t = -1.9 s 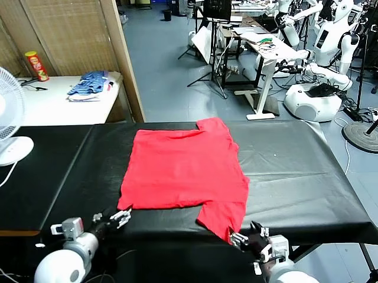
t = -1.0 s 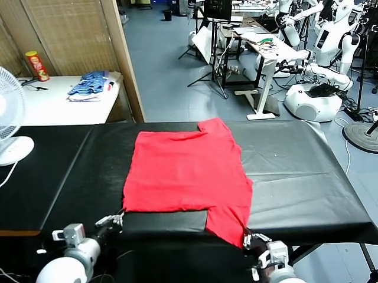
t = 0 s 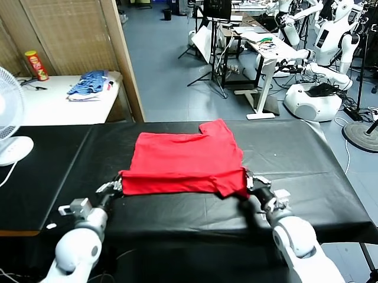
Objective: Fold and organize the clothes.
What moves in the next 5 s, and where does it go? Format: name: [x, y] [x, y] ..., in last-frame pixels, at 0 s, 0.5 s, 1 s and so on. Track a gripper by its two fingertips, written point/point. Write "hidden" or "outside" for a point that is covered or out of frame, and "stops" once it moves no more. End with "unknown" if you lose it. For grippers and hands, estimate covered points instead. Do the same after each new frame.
red T-shirt: [187, 162] [187, 161] [187, 161] [186, 167] [186, 179] [185, 183] [185, 185] [185, 185] [185, 185] [183, 179] [182, 183]
robot's left gripper: [122, 173]/[124, 173] [117, 171]/[128, 170] [117, 187]/[135, 185] [120, 191]/[121, 191] [116, 204]/[118, 204] [96, 209]/[121, 212] [107, 164]/[128, 164] [125, 148]/[143, 147] [138, 149]/[144, 149] [135, 145]/[137, 145] [124, 148]/[126, 148]
robot's right gripper: [240, 166]/[239, 166] [251, 174]/[233, 180] [244, 189]/[235, 192] [249, 198]/[248, 199] [258, 216]/[249, 218] [270, 184]/[247, 190] [257, 140]/[237, 144] [238, 138]/[220, 141] [230, 142]/[221, 143] [224, 133]/[223, 133] [237, 150]/[235, 150]

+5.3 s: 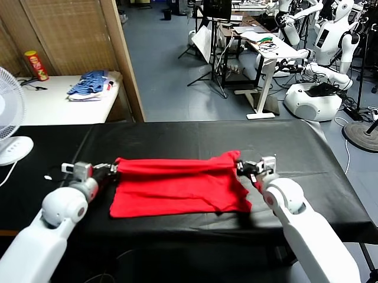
red T-shirt: [181, 186] [180, 192] [180, 193] [181, 193] [181, 193] [178, 188] [178, 187] [178, 187] [175, 187] [155, 185] [143, 182]
robot's left gripper: [120, 161]/[121, 162] [114, 177]/[116, 177] [111, 184]/[127, 188] [115, 171]/[135, 172] [124, 176]/[132, 175] [123, 169]/[125, 169] [110, 167]/[130, 165] [111, 183]/[131, 180] [120, 188]/[127, 186] [90, 174]/[93, 174] [113, 170]/[115, 170]
robot's right gripper: [236, 166]/[234, 166] [238, 177]/[236, 178] [251, 170]/[233, 175] [243, 158]/[223, 162] [229, 162]/[221, 164] [227, 161]/[223, 162] [241, 160]/[222, 164] [247, 159]/[226, 163] [250, 156]/[228, 160] [257, 157]/[234, 161] [258, 159]/[234, 164]

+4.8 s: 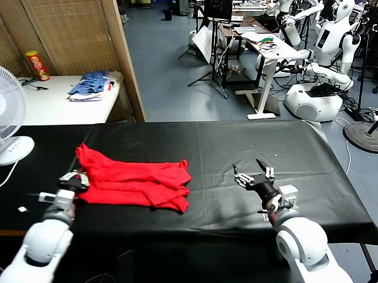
red T-shirt: [135, 182] [157, 183] [161, 184] [160, 185] [160, 185] [160, 185] [160, 185] [144, 183] [90, 172] [108, 176] [126, 181]
robot's left gripper: [83, 165]/[86, 166] [155, 171]/[157, 171] [173, 172]/[175, 172] [154, 168]/[174, 167] [121, 177]/[141, 175] [122, 180]/[138, 174] [130, 183]/[137, 179] [118, 178]/[120, 178] [67, 153]/[70, 154] [123, 170]/[125, 171] [163, 174]/[175, 176]
robot's right gripper: [256, 159]/[233, 163] [257, 159]/[233, 164] [253, 162]/[229, 167] [231, 163]/[209, 170] [199, 170]/[180, 181] [203, 158]/[181, 165] [222, 146]/[199, 151] [239, 158]/[216, 162] [242, 168]/[219, 172] [249, 172]/[226, 176] [232, 177]/[211, 183]

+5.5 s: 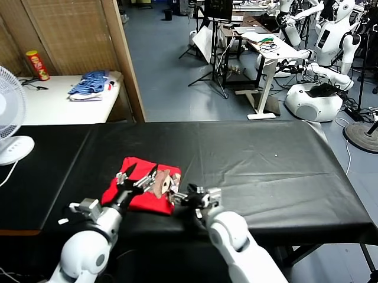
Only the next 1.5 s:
robot's left gripper: [139, 165]/[160, 166] [121, 168]/[143, 169] [112, 174]/[135, 176] [102, 185]/[127, 187]
robot's right gripper: [189, 184]/[169, 189] [181, 173]/[178, 174] [217, 165]/[200, 177] [245, 183]/[220, 191]

